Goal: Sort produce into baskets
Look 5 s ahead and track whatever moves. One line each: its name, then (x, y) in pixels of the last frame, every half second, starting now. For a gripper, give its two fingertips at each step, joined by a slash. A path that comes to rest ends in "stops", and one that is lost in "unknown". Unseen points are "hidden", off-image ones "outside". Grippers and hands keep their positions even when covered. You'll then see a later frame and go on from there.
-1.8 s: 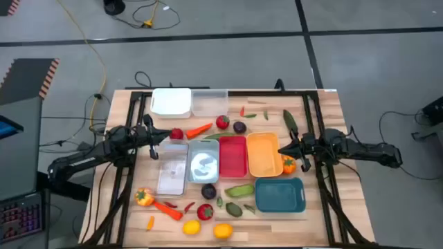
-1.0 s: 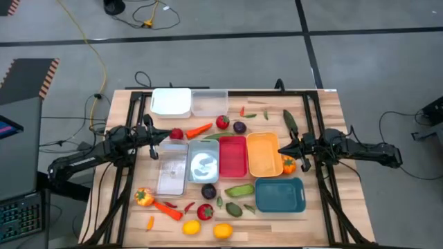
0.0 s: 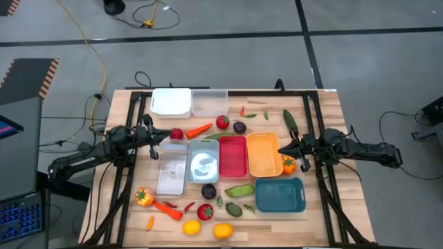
robot's right gripper: (278, 151)/(278, 150) (278, 151)/(278, 150) (280, 154)/(277, 145) (283, 153)/(279, 140) (290, 123)/(295, 113) (286, 109)/(296, 103) (283, 107)/(295, 104) (284, 113)/(295, 110) (285, 122)/(295, 119) (287, 120)/(292, 118) (281, 116)/(286, 115)

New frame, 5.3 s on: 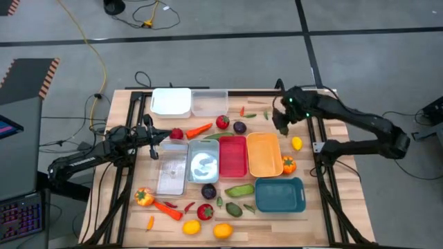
dark green cucumber: (281, 124) (270, 143) (267, 151) (267, 153) (267, 154) (267, 154) (267, 154) (267, 154) (267, 154) (267, 154) hidden
robot's left gripper: (172, 133)/(172, 133) (172, 133)/(172, 133) (173, 133)/(173, 133) (172, 133)/(172, 133) (173, 133)/(173, 133) (172, 133)/(172, 133) (172, 132)/(172, 132) (172, 132)/(172, 132) (172, 131)/(172, 131) (172, 130)/(172, 130) (168, 122)/(170, 126)
robot's right gripper: (274, 122)/(279, 119) (264, 146)/(268, 143) (259, 155)/(263, 151) (258, 152)/(262, 147) (256, 113)/(262, 108) (261, 109)/(268, 106) (262, 115)/(268, 113) (264, 112)/(265, 112) (256, 119)/(257, 118) (258, 154)/(259, 153) (257, 162)/(258, 158)

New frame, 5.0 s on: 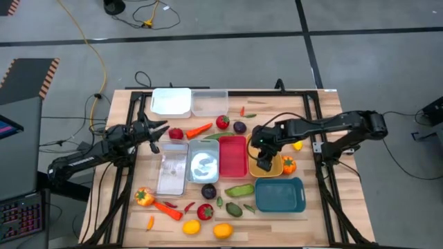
robot's left gripper: (168, 122)/(170, 126) (165, 119)/(169, 128) (162, 115)/(167, 123) (172, 111)/(178, 119) (173, 116)/(180, 121) (168, 119)/(177, 122) (171, 122)/(180, 127) (173, 129)/(180, 134) (172, 128)/(179, 133) (168, 126)/(178, 133) (167, 128)/(177, 134)
robot's right gripper: (257, 162)/(258, 158) (257, 165)/(259, 157) (257, 165)/(259, 157) (257, 165)/(259, 157) (259, 160)/(262, 152) (268, 141)/(272, 133) stops

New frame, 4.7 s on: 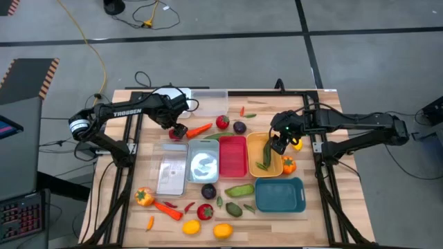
red tomato: (175, 133) (172, 133) (170, 133) (170, 133) (170, 133) (172, 125) hidden hidden (173, 161) (173, 163) (174, 170)
robot's left gripper: (168, 125)/(178, 132) (167, 128)/(177, 134) (164, 128)/(174, 134) (164, 130)/(174, 137) (165, 131)/(173, 136) (172, 120)/(180, 126) (175, 126)/(181, 134) (175, 151)/(179, 160) (172, 155)/(177, 165) (171, 155)/(176, 166) (172, 148)/(177, 163)

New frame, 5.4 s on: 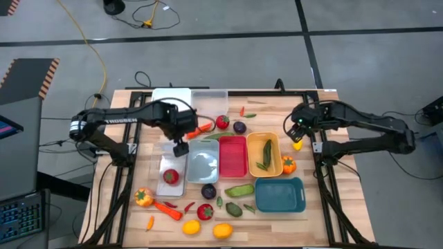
robot's left gripper: (182, 132)/(186, 147) (196, 121)/(199, 136) (196, 121)/(199, 136) stops
robot's right gripper: (294, 128)/(301, 121) (294, 131)/(303, 126) (295, 132)/(305, 127) (300, 135)/(310, 132) (294, 134)/(303, 133) (291, 136)/(300, 133) (290, 136)/(300, 132) (287, 139)/(298, 136) (291, 142)/(302, 137) (294, 143)/(305, 138) (296, 147)/(306, 141)

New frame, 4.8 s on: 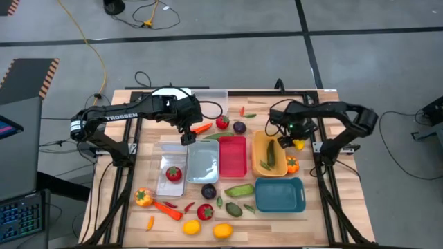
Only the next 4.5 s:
yellow lemon: (298, 143) (299, 143) (297, 141) (293, 139) (284, 146) (276, 170) (276, 178) hidden hidden (280, 185)
robot's left gripper: (194, 119)/(196, 134) (194, 119)/(196, 134) (194, 118)/(196, 134) (190, 115)/(193, 131) (184, 112)/(187, 128) (188, 119)/(191, 134) (188, 123)/(190, 138) stops
robot's right gripper: (295, 146)/(306, 140) (297, 146)/(305, 141) (297, 145)/(304, 141) (293, 140)/(301, 136) (283, 154)/(288, 147) (276, 179)/(278, 171) (279, 192)/(281, 183) (279, 193)/(283, 183) stops

